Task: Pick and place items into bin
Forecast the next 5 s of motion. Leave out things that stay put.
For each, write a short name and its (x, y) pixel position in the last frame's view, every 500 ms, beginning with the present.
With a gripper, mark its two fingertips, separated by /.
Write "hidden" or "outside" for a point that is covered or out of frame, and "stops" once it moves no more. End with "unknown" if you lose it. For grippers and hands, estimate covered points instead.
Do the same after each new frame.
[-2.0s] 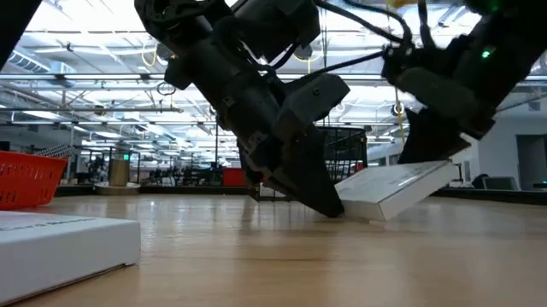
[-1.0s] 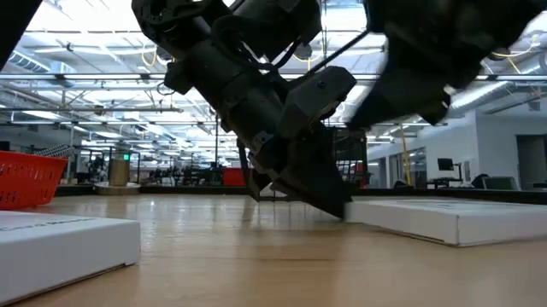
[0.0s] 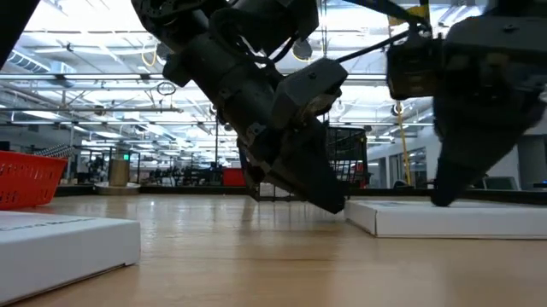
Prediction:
flat white cardboard box: (449, 217) (416, 211) (417, 211) (414, 210) (400, 206) (386, 203) (380, 192) (373, 181) (415, 198) (443, 210) (417, 211)
robot's left gripper: (346, 204)/(348, 203) (338, 194)/(338, 194) (329, 170)/(330, 170) (340, 199)/(340, 199) (354, 209)/(354, 209) (343, 217)/(343, 217) (340, 220)/(341, 220) (341, 217)/(342, 217) (352, 209)/(355, 207) (371, 186)/(373, 184) (380, 177)/(381, 176)
robot's right gripper: (428, 223)/(428, 223) (420, 159)/(420, 159) (473, 177)/(473, 177) (504, 239)/(504, 239) (438, 217)/(438, 217) (411, 199)/(411, 199) (407, 185)/(407, 185) (383, 141)/(383, 141) (384, 175)/(384, 175) (453, 200)/(453, 200) (416, 202)/(416, 202)

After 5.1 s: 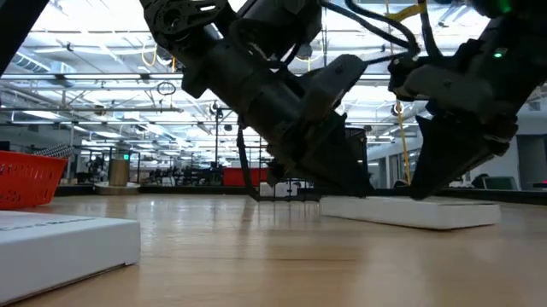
flat white cardboard box: (410, 211) (401, 211) (394, 210) (392, 208) (389, 201) (387, 181) (384, 168) stops
robot's left gripper: (372, 187)/(372, 187) (363, 197)/(363, 197) (354, 193)/(355, 193) (346, 214)/(347, 213) (344, 220)/(344, 219) (346, 219)/(348, 218) (355, 212)/(357, 211) (352, 209)/(355, 208) (317, 158)/(317, 158) (294, 69)/(295, 67) (286, 70)/(287, 69)
robot's right gripper: (416, 202)/(416, 202) (433, 197)/(433, 197) (439, 220)/(439, 220) (406, 208)/(406, 208) (399, 189)/(399, 189) (397, 170)/(397, 170) (387, 144)/(387, 144) (386, 142)/(386, 142) (382, 139)/(382, 139) (382, 138)/(382, 138) (381, 132)/(381, 132)

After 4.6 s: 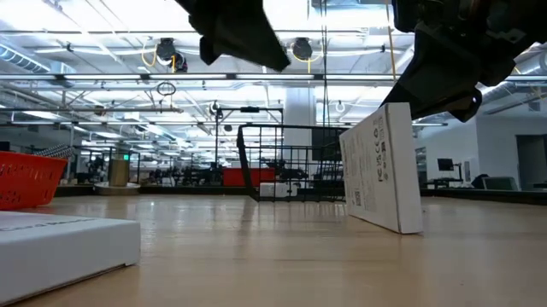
robot's left gripper: (288, 66)/(289, 65) (286, 71)/(287, 69) (286, 71)/(287, 69) (287, 71)/(289, 69) (291, 51)/(292, 48) outside outside outside outside outside outside
robot's right gripper: (382, 138)/(382, 138) (382, 127)/(382, 127) (381, 115)/(381, 115) (356, 48)/(358, 58) outside/(328, 34) outside/(302, 13) (297, 6)/(320, 52) (332, 86)/(376, 116) (347, 93)/(391, 121) (338, 103)/(380, 127) (354, 159)/(394, 176)

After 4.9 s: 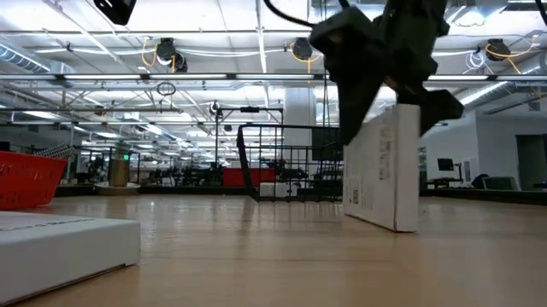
flat white cardboard box: (381, 168) (392, 192) (403, 216) (382, 213) (361, 211) (340, 208) (339, 205) (338, 202) (334, 195) (449, 210) (479, 214)
robot's left gripper: outside outside (199, 50)/(198, 47) (288, 83)/(288, 83) (310, 176)/(310, 175) (286, 202)/(287, 201) (299, 189)/(299, 189) (292, 214)/(292, 214) (284, 220)/(285, 220) (290, 216)/(291, 216) (304, 206)/(305, 206)
robot's right gripper: (342, 147)/(384, 168) (367, 168)/(372, 171) (386, 138)/(386, 139) (444, 172)/(444, 172) (411, 240)/(411, 240) (336, 178)/(336, 178) (386, 201)/(386, 201) (362, 206)/(362, 206) (350, 181)/(350, 181) (314, 130)/(314, 130) (390, 166)/(390, 166)

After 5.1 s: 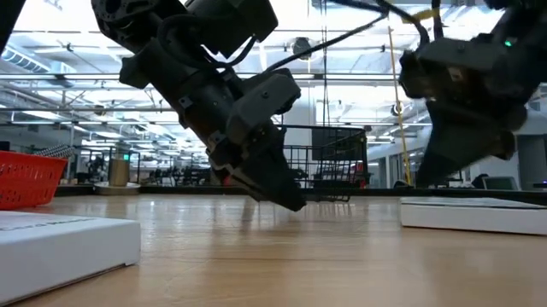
flat white cardboard box: (479, 214) (397, 212) (365, 211) (357, 207) (345, 200) (331, 189) (314, 174) (301, 175) (446, 212) (483, 222) (406, 219)
robot's left gripper: (305, 205)/(305, 205) (314, 196)/(315, 195) (336, 171)/(336, 171) (334, 210)/(334, 210) (316, 228)/(317, 227) (315, 228)/(316, 227) (308, 192)/(309, 192) (297, 199)/(297, 199) (293, 201)/(293, 201) (309, 189)/(311, 189) (314, 184)/(316, 183)
robot's right gripper: (416, 185)/(416, 185) (358, 220)/(358, 220) (388, 157)/(388, 157) (424, 236)/(424, 236) (380, 187)/(380, 187) (362, 165)/(362, 165) (334, 143)/(334, 143) (313, 157)/(313, 157) (323, 178)/(323, 178) (424, 193)/(424, 193) (411, 234)/(411, 234)

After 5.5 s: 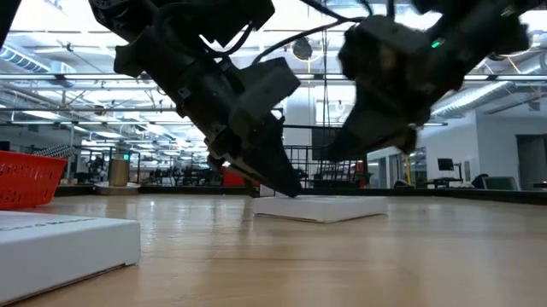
flat white cardboard box: (320, 207) (318, 206) (313, 206) (316, 204) (314, 187) (309, 179) (305, 179) (322, 190) (339, 201) (340, 202) (342, 206)
robot's left gripper: (301, 192)/(302, 192) (308, 180)/(308, 180) (288, 204)/(288, 204) (289, 218)/(290, 218) (288, 220)/(289, 220) (289, 219)/(289, 219) (281, 210)/(282, 210) (277, 201)/(279, 200) (277, 189)/(279, 189) (284, 178)/(287, 178) (276, 186)/(278, 186)
robot's right gripper: (329, 159)/(329, 159) (375, 226)/(375, 226) (367, 237)/(367, 237) (333, 205)/(333, 205) (323, 175)/(323, 175) (312, 164)/(312, 164) (299, 149)/(299, 149) (292, 145)/(292, 145) (296, 162)/(296, 162) (331, 206)/(331, 206) (332, 188)/(332, 188)

